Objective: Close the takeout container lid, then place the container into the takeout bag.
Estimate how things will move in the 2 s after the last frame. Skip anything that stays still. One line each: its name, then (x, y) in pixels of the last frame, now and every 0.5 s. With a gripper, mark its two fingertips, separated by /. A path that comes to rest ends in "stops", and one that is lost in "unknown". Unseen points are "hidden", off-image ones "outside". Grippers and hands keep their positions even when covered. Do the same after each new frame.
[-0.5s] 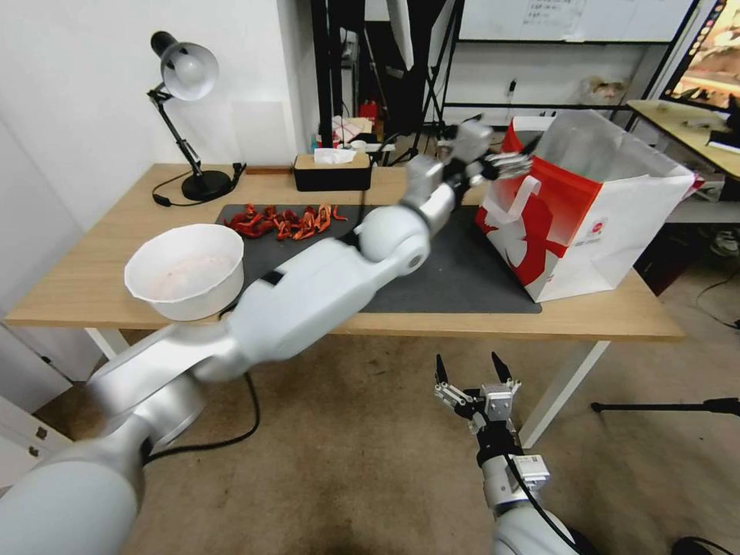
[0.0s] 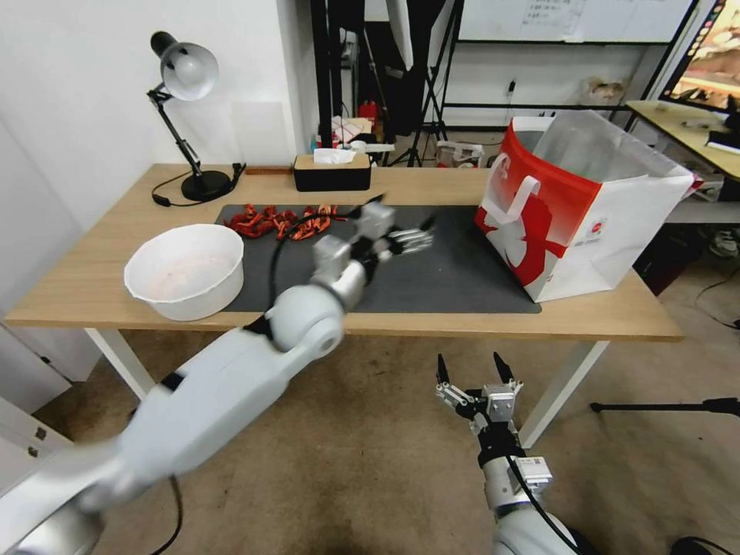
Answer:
robot's left gripper: (390, 194)/(440, 212) (289, 255)/(340, 268) (237, 313)/(293, 318) (239, 330)/(293, 330) (241, 331)/(295, 330)
robot's right gripper: (493, 354)/(440, 356) (493, 350)/(439, 354) (500, 344)/(445, 347) (518, 337)/(460, 339) (518, 336)/(461, 339)

